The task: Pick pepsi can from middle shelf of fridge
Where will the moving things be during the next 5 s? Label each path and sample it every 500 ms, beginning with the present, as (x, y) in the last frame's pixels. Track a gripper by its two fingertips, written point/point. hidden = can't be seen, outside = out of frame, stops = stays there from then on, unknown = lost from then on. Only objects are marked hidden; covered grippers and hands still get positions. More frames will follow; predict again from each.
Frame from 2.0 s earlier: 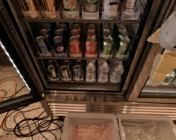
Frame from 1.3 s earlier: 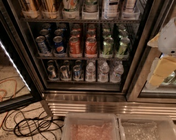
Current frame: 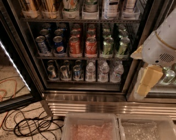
robot gripper: (137, 97)/(131, 56) (113, 106)/(119, 69) (94, 111)/(111, 77) (93, 110)/(111, 76) (86, 106)/(105, 76) (76, 100)/(96, 75) (71, 94)/(92, 73) (69, 93)/(90, 73) (66, 89)/(88, 70) (65, 83)/(86, 66) (63, 77)/(84, 63)

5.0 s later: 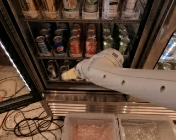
robot gripper: (63, 77)/(84, 63) (58, 71)/(79, 58) (51, 64)/(71, 54) (49, 63)/(69, 53) (46, 63)/(67, 52) (41, 62)/(61, 51) (39, 62)/(59, 51) (42, 59)/(61, 49) (43, 59)/(62, 49) (44, 60)/(63, 49) (45, 58)/(64, 48)

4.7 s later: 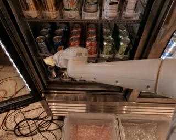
robot gripper: (44, 60)/(63, 49) (45, 57)/(64, 47) (46, 53)/(65, 44) (47, 50)/(66, 41) (46, 49)/(65, 40) (47, 48)/(65, 39) (49, 46)/(65, 40) (50, 46)/(65, 40) stops

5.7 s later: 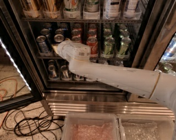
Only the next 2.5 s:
blue pepsi can: (60, 44) (60, 45) (60, 46) (58, 47) (58, 51) (58, 58)
robot gripper: (52, 45)/(67, 39) (52, 47)/(67, 40) (51, 49)/(67, 42) (49, 50)/(66, 43) (48, 54)/(65, 47) (48, 62)/(65, 54)

